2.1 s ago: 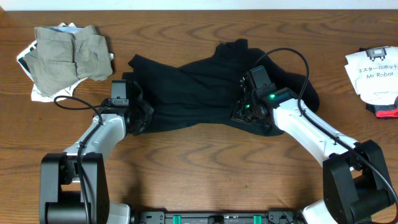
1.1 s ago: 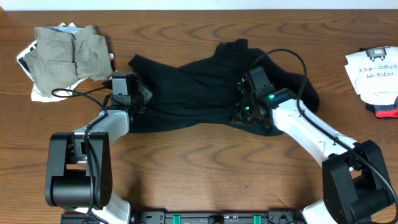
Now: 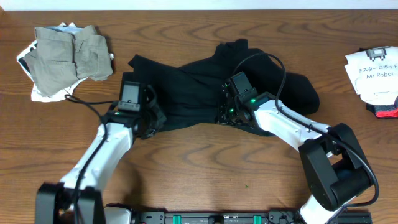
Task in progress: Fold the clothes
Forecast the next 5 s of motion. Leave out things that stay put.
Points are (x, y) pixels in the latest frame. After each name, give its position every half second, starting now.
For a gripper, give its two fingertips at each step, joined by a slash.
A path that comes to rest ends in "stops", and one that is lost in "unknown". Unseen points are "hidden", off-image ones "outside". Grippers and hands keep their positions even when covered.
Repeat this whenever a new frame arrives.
black shirt: (221, 92) (221, 92) (221, 92) (221, 92) (221, 92) (221, 92) (221, 92) (220, 93) (220, 94) (219, 99) (217, 102)
robot's left gripper: (163, 120)/(164, 119) (169, 118)/(169, 117) (166, 105)/(167, 105) (164, 95)/(164, 95) (154, 107)/(154, 106) (161, 119)/(161, 119) (161, 119)/(162, 119) (159, 121)/(159, 120) (151, 123)/(151, 123) (152, 136)/(152, 135) (149, 138)/(150, 138)
robot's right gripper: (218, 118)/(218, 118) (218, 117)/(218, 117) (218, 118)/(218, 118) (218, 118)/(218, 118) (238, 116)/(240, 116) (248, 120)/(251, 121) (258, 117)/(258, 117) (265, 122)/(265, 122) (281, 121)/(281, 121) (295, 124)/(295, 124) (307, 119)/(307, 119)

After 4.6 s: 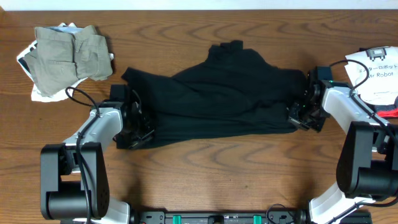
robot's left gripper: (153, 139)/(153, 139) (146, 133)/(148, 132) (133, 134)/(152, 124) (134, 137)/(152, 127) (134, 137)/(152, 127) (134, 137)/(152, 127) (134, 137)/(152, 127) (134, 137)/(152, 127) (134, 136)/(152, 126) (140, 129)/(145, 126) (164, 134)/(165, 133)
robot's right gripper: (298, 126)/(298, 126) (308, 114)/(308, 114) (272, 106)/(280, 109) (249, 110)/(251, 111) (250, 110)/(255, 112) (252, 106)/(261, 111) (254, 103)/(257, 104) (256, 97)/(256, 97) (252, 88)/(261, 93) (259, 99)/(260, 99) (249, 111)/(250, 112)

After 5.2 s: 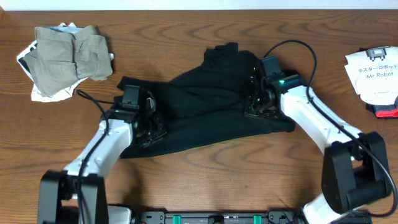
black shirt: (213, 106) (213, 106) (213, 106) (215, 106) (218, 105) (219, 105) stops
robot's left gripper: (165, 134)/(166, 134) (160, 136)/(160, 136) (149, 133)/(149, 132) (140, 130)/(141, 129) (141, 126)/(141, 126) (139, 124)/(140, 124) (138, 124)/(139, 123) (123, 112)/(129, 109) (120, 92)/(141, 80) (132, 101)/(154, 89) (132, 104)/(154, 91)
robot's right gripper: (249, 112)/(250, 112) (251, 117)/(252, 117) (264, 116)/(264, 116) (266, 116)/(266, 116) (270, 119)/(270, 119) (279, 122)/(279, 122) (284, 127)/(284, 127) (297, 113)/(303, 116) (257, 62)/(280, 70) (217, 42)/(239, 49) (210, 47)/(227, 55)

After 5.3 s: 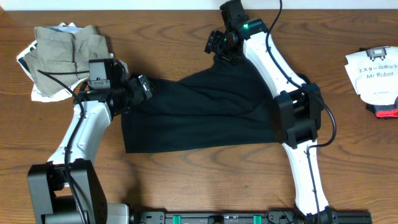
robot's left gripper: (131, 97)/(153, 86) (136, 81)/(157, 69) (124, 76)/(144, 63) (130, 79)/(148, 66) (135, 76)/(144, 70) (139, 74)/(140, 73) (139, 75)/(140, 75) (129, 80)/(129, 80) (121, 76)/(131, 67) (119, 72)/(134, 60) (131, 71)/(145, 59)
robot's right gripper: (209, 49)/(226, 58) (210, 49)/(226, 58) (209, 52)/(226, 61) (207, 53)/(223, 62) (209, 58)/(222, 65) (221, 61)/(222, 61) (230, 59)/(230, 59) (242, 52)/(242, 52) (243, 55)/(243, 55) (240, 54)/(240, 54) (237, 55)/(237, 55)

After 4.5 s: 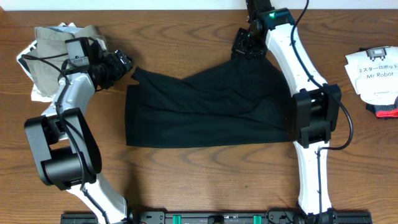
black shirt: (224, 105) (224, 105) (224, 105) (223, 105) (223, 105) (223, 106) (225, 108) (228, 110) stops
robot's left gripper: (119, 72)/(134, 60) (131, 71)/(145, 59) (143, 69)/(146, 67) (136, 76)/(137, 76) (130, 82)/(130, 81) (124, 71)/(124, 71) (125, 78)/(125, 77) (120, 87)/(120, 86) (112, 89)/(112, 88) (129, 76)/(129, 76) (147, 73)/(153, 70)
robot's right gripper: (240, 54)/(240, 54) (237, 55)/(237, 55) (237, 57)/(237, 57) (245, 61)/(245, 61) (258, 65)/(258, 65) (260, 72)/(260, 72) (266, 81)/(266, 81) (273, 80)/(273, 80) (274, 82)/(274, 82) (276, 99)/(276, 99) (269, 97)/(287, 99)

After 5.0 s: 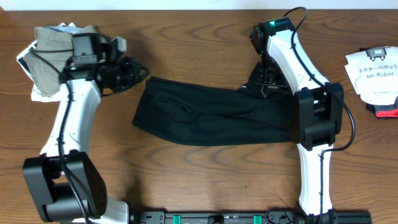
robot's left gripper: (145, 74)/(150, 71) (155, 79)/(170, 71) (155, 87)/(166, 74) (159, 88)/(164, 81) (162, 86)/(162, 85) (152, 84)/(153, 83) (135, 104)/(136, 104) (127, 111)/(132, 107) (159, 103)/(160, 103) (177, 94)/(177, 94) (187, 110)/(188, 110)
robot's right gripper: (269, 97)/(287, 99) (276, 86)/(297, 94) (279, 86)/(300, 95) (278, 87)/(298, 95) (281, 89)/(298, 95) (284, 86)/(301, 92) (286, 89)/(303, 95) (280, 90)/(298, 95) (252, 81)/(260, 83) (232, 87)/(232, 87) (227, 104)/(227, 104)

